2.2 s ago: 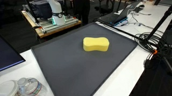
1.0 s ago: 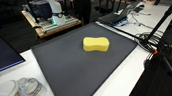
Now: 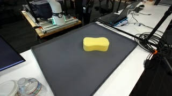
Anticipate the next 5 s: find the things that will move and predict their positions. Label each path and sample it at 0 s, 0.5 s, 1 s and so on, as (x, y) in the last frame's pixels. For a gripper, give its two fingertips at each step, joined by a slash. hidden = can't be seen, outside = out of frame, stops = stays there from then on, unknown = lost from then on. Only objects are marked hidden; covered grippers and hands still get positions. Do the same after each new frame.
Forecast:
gripper: (84, 13)/(89, 13) (91, 13)/(94, 13) (100, 10)/(101, 10) (106, 11)/(108, 10) (112, 11)/(117, 10) (113, 11)/(118, 10) (118, 13)/(125, 12) (115, 20)/(123, 21) (113, 24)/(122, 26) (114, 30)/(125, 30) (110, 34)/(121, 31)

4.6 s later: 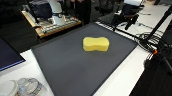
gripper: (113, 31)/(125, 30) (109, 34)/(120, 31) (108, 38)/(116, 31) (108, 38)/(116, 31) (103, 42)/(109, 34) (100, 47)/(105, 37) (99, 46)/(105, 37) (95, 46)/(103, 37) (87, 44)/(97, 37) (78, 38)/(87, 33) (78, 31)/(86, 26)

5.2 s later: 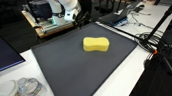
yellow sponge: (96, 44) (96, 44) (96, 44) (96, 44) (96, 44) (97, 44) (97, 45) (97, 44) (95, 34) (91, 24) (90, 16)
gripper: (81, 29)/(89, 24) (83, 27)/(91, 22) (80, 32)/(89, 29) (80, 39)/(88, 36) (82, 43)/(91, 40) (83, 45)/(92, 43) (86, 45)/(92, 44) (88, 43)/(90, 43) (87, 32)/(89, 32) (85, 20)/(86, 20) (84, 10)/(86, 11)

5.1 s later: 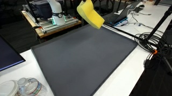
yellow sponge: (90, 14) (84, 21) (78, 29) (72, 36) (67, 48) stops
gripper: (85, 9)/(86, 9) (86, 2)/(87, 3) outside/(89, 3) outside/(91, 2) outside/(91, 3) (81, 11)/(90, 15) (83, 20)/(91, 22) (80, 26)/(90, 26) (76, 32)/(88, 33) (72, 35)/(84, 40) (66, 36)/(77, 42)

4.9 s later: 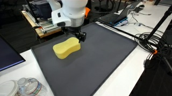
gripper: (67, 36)/(78, 42) (63, 36)/(75, 43) (55, 39)/(65, 46) (44, 46)/(54, 52) (43, 51)/(54, 53) (43, 48)/(53, 48) (42, 46)/(51, 44) (42, 44)/(50, 41) (48, 39)/(57, 36) (52, 32)/(62, 29) (60, 25)/(71, 24)

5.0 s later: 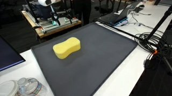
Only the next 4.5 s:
yellow sponge: (67, 48) (67, 48) (67, 48) (67, 48) (67, 48) (67, 48) (67, 49) (67, 49) (66, 38) (65, 28)
gripper: (60, 25)/(71, 24) (65, 21)/(76, 21) (63, 22)/(74, 22) (56, 32)/(66, 32) (59, 41)/(67, 40) (61, 44)/(68, 45) (64, 46)/(70, 46) (66, 47)/(69, 47) (68, 43)/(68, 43) (65, 32)/(65, 32)

